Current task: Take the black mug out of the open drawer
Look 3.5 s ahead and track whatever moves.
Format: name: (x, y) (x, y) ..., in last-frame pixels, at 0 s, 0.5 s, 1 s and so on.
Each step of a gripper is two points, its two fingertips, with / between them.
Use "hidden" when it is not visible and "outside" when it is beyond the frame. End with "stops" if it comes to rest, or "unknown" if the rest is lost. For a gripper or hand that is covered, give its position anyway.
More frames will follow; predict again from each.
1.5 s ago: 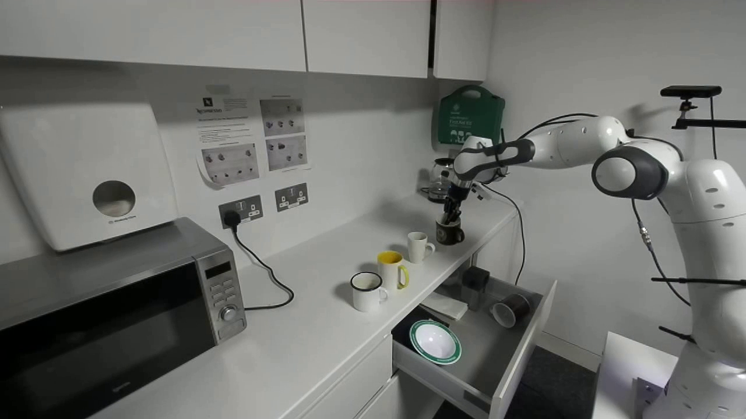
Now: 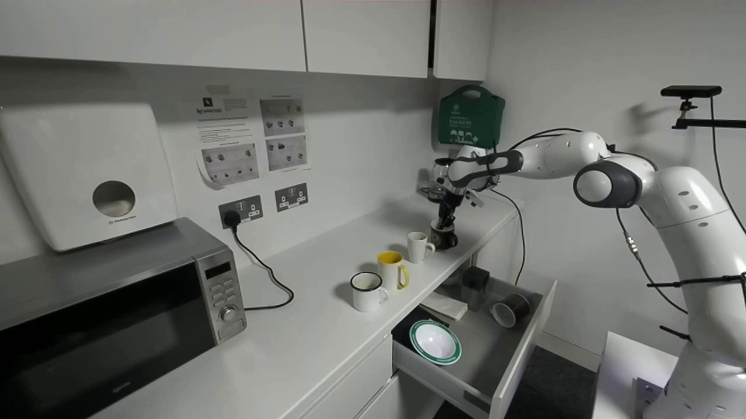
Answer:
gripper: (439, 229)/(440, 231) (438, 233)/(439, 235) (438, 232)/(440, 235) (437, 224)/(442, 233) (444, 209)/(448, 219) (459, 187)/(463, 199) (470, 172)/(475, 188) (482, 174)/(487, 191)

